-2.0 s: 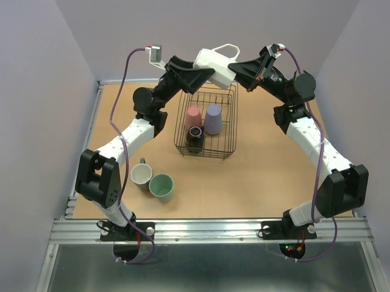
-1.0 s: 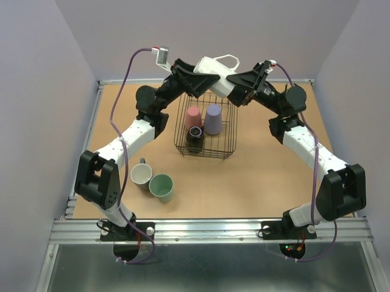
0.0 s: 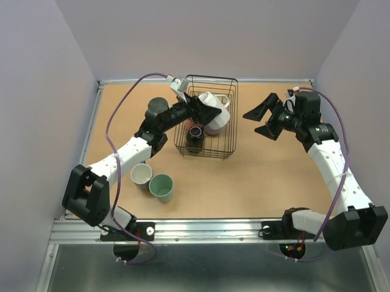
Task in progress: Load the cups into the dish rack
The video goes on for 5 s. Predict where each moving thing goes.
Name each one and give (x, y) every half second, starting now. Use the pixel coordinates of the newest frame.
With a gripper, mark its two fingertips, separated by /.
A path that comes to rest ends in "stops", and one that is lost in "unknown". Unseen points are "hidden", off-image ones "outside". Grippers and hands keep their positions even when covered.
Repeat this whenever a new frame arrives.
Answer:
white faceted mug: (214, 110) (216, 128) (217, 132) (220, 134) (219, 138) stops
robot's left gripper: (209, 103)/(221, 109) (213, 125)/(227, 133) (210, 123)/(226, 130) (215, 125)/(231, 134) (214, 131)/(229, 139) (212, 130)/(228, 138) (210, 129)/(227, 137) (209, 115)/(228, 123) (176, 131)/(198, 134) (160, 179)/(179, 179) (166, 188)/(180, 188)
robot's right gripper: (244, 116)/(254, 129) (247, 120)/(259, 133) (249, 127)/(261, 139) (248, 129)/(261, 142) (248, 131)/(261, 144) (248, 132)/(261, 144) (248, 133)/(261, 145) (248, 134)/(262, 145) (250, 135)/(266, 144) (250, 138)/(266, 147) (249, 145)/(265, 154)

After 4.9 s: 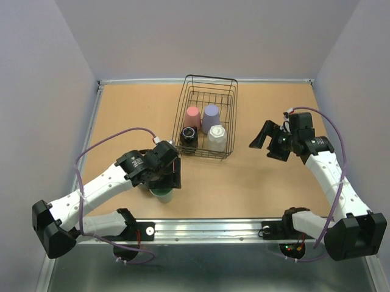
light green cup: (161, 188) (169, 179) (204, 128) (208, 72) (221, 63) (223, 64) (228, 64) (221, 69) (222, 63) (221, 79) (221, 89)
robot's left gripper: (165, 187)/(180, 187) (176, 184)/(176, 184) (207, 128)/(207, 128) (206, 75)/(206, 75) (214, 66)/(214, 66) (216, 70)/(216, 70) (223, 71)/(223, 71) (219, 78)/(229, 80) (182, 91)/(199, 92) (174, 110)/(193, 111) (173, 112)/(193, 114)
robot's right gripper: (249, 145)/(265, 154) (249, 145)/(265, 154) (250, 102)/(264, 114) (248, 55)/(245, 73) (245, 54)/(238, 73) (249, 44)/(239, 62) (239, 51)/(234, 64) (232, 54)/(230, 67) (225, 48)/(232, 58) (225, 64)/(237, 69) (219, 75)/(232, 78)

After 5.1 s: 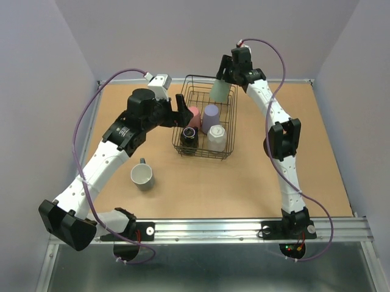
blue-gray mug with white interior: (143, 176) (143, 176) (143, 176) (143, 176) (143, 177) (143, 178) (147, 174) (157, 140) (168, 99) (180, 60) (189, 61)
robot's left gripper: (173, 112)/(192, 114) (171, 111)/(191, 113) (170, 110)/(189, 112) (155, 128)/(176, 126) (145, 168)/(162, 164) (148, 181)/(159, 178) (155, 178)/(156, 177) (166, 137)/(167, 137) (175, 97)/(175, 97) (181, 60)/(181, 60) (187, 57)/(188, 57)
robot's right gripper: (219, 76)/(232, 79) (214, 81)/(228, 83) (213, 85)/(231, 87) (228, 70)/(249, 73) (233, 104)/(254, 107) (237, 104)/(258, 108) (239, 114)/(260, 117) (237, 107)/(257, 111) (215, 75)/(225, 83) (208, 60)/(210, 71) (205, 55)/(202, 62)

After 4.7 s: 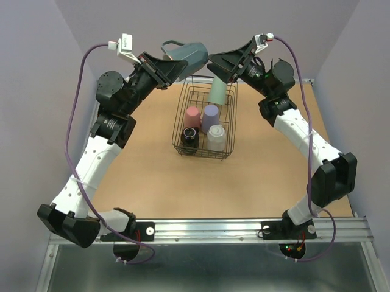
blue-gray mug with white interior: (186, 60) (191, 63) (193, 65) (192, 65) (191, 71) (194, 77) (204, 80) (201, 88) (199, 91) stops
robot's left gripper: (185, 60)/(185, 60) (188, 58)/(189, 58) (189, 66)/(189, 66) (188, 66)/(188, 66) (182, 82)/(188, 78) (158, 102)/(171, 98) (156, 110)/(172, 106) (156, 111)/(173, 108) (152, 110)/(170, 107) stops
robot's right gripper: (209, 55)/(208, 64) (202, 52)/(200, 59) (197, 48)/(195, 55) (194, 52)/(193, 58) (186, 59)/(190, 65) (195, 64)/(206, 70) (202, 67)/(215, 71) (197, 78)/(211, 81) (195, 82)/(209, 83) (189, 83)/(206, 83) (188, 82)/(205, 82)

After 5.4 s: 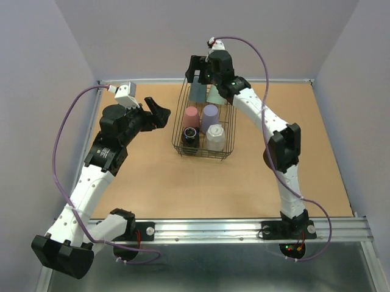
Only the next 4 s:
robot's left gripper: (151, 113)/(169, 111) (152, 110)/(170, 109) (148, 108)/(168, 106) (131, 113)/(153, 108) (118, 132)/(138, 127) (116, 142)/(135, 136) (117, 130)/(136, 126) (119, 131)/(138, 128) (119, 131)/(139, 129)
robot's right gripper: (188, 73)/(206, 73) (214, 89)/(235, 87) (244, 124)/(264, 123) (261, 133)/(282, 132) (260, 139)/(281, 138) (257, 145)/(276, 145) (255, 146)/(274, 147) (251, 146)/(271, 148) (246, 147)/(266, 149)

